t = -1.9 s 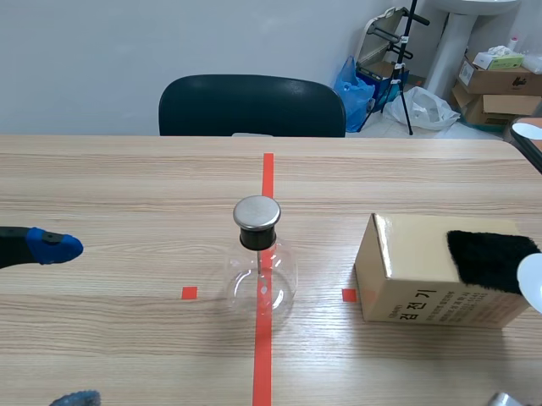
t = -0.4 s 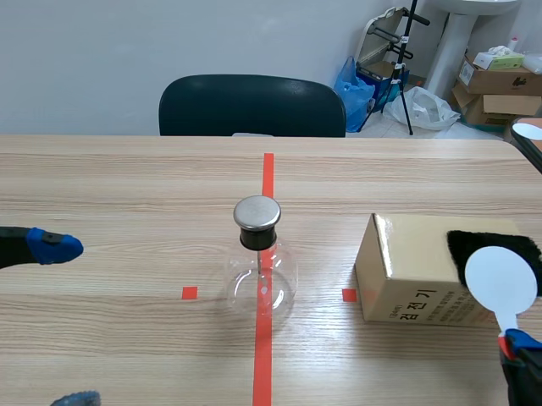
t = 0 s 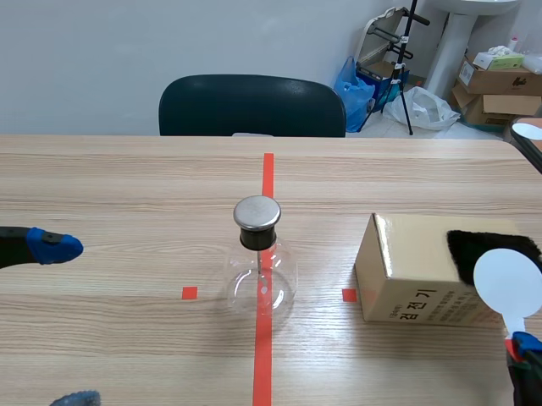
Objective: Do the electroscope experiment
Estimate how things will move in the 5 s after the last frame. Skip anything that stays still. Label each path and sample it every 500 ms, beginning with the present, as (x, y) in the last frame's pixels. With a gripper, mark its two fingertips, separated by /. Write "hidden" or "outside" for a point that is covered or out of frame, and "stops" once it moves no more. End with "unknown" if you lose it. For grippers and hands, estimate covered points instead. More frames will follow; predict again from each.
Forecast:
white plastic paddle: (509, 287) (511, 273) (474, 222) (418, 184) (377, 176) (353, 179) (347, 188) stops
robot's left gripper: (81, 259)/(91, 394) (81, 259)/(91, 394) (107, 302)/(114, 351) (169, 295)/(169, 295) (201, 295)/(201, 295) (205, 292)/(205, 292) stops
robot's right gripper: (519, 350)/(520, 349) (522, 346)/(523, 345) (492, 260)/(493, 259) (428, 239)/(429, 238) (379, 212)/(380, 211) (358, 226)/(358, 225) (357, 232)/(357, 230) stops

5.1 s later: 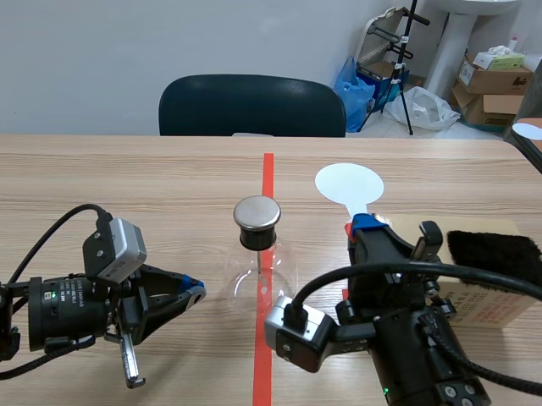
white plastic paddle: (350, 188) (350, 188) (351, 188) (354, 187) (337, 191) (306, 198) (276, 205) (284, 203) (319, 196) (354, 190) (385, 187)
robot's right gripper: (359, 231)/(359, 230) (359, 231)/(359, 230) (359, 231)/(359, 230) (363, 231)/(364, 230) (353, 232)/(354, 231) (301, 246)/(301, 245) (287, 252)/(287, 251) (287, 252)/(287, 251) (288, 252)/(288, 251) (350, 233)/(350, 231) (396, 229)/(397, 228)

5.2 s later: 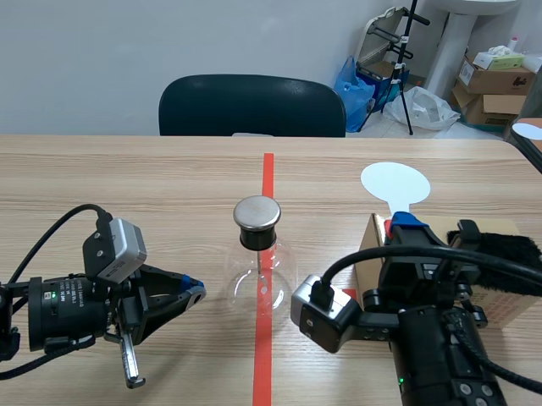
white plastic paddle: (395, 187) (335, 191) (278, 202) (263, 206) (267, 205) (304, 197) (367, 187) (388, 186) stops
robot's right gripper: (398, 229)/(398, 228) (344, 233)/(344, 232) (289, 251)/(289, 250) (287, 252)/(287, 251) (287, 252)/(287, 251) (320, 239)/(320, 238) (381, 229)/(381, 228) (391, 229)/(391, 228) stops

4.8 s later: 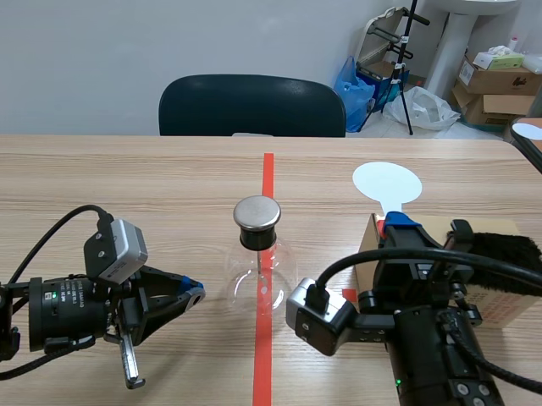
white plastic paddle: (388, 186) (388, 186) (388, 186) (388, 186) (373, 188) (297, 197) (278, 203) (259, 209) stops
robot's right gripper: (391, 229)/(391, 228) (391, 229)/(391, 228) (391, 229)/(391, 228) (391, 229)/(391, 228) (381, 229)/(381, 228) (313, 242)/(313, 241) (280, 256)/(280, 254) stops

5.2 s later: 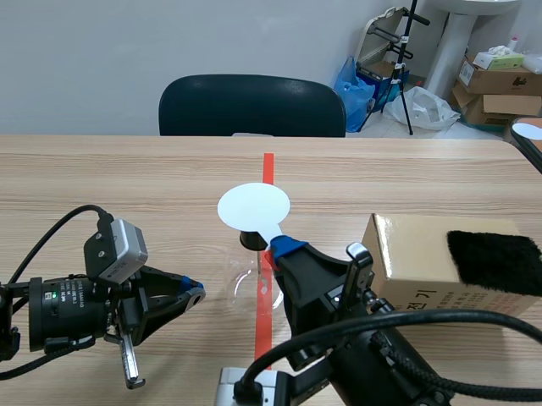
white plastic paddle: (255, 211) (255, 211) (255, 211) (262, 208) (307, 198) (392, 186) (405, 187) (332, 195) (285, 201) (277, 203) (270, 205)
robot's right gripper: (280, 256)/(280, 254) (280, 256)/(280, 254) (280, 256)/(280, 254) (280, 256)/(280, 254) (320, 239)/(320, 238) (393, 229)/(393, 228) (406, 229)/(406, 228) (352, 232)/(352, 231) (290, 251)/(290, 250) stops

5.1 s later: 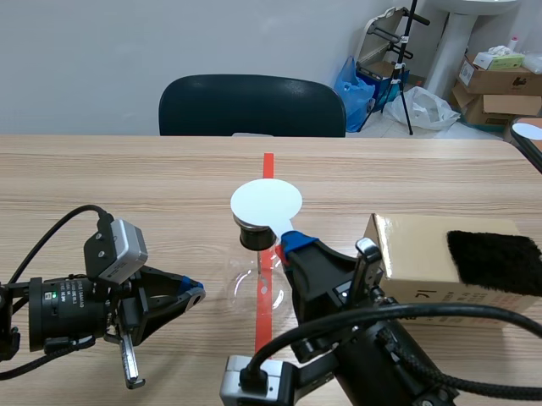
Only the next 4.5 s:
white plastic paddle: (268, 206) (351, 190) (404, 187) (381, 187) (310, 196) (272, 204) (267, 206) (276, 203) (307, 196) (362, 187)
robot's right gripper: (290, 251)/(290, 250) (360, 231)/(361, 230) (413, 229)/(414, 228) (396, 229)/(397, 228) (320, 239)/(320, 238) (289, 251)/(289, 250) (289, 251)/(289, 250) (289, 251)/(289, 250) (323, 238)/(324, 237) (381, 229)/(382, 228)

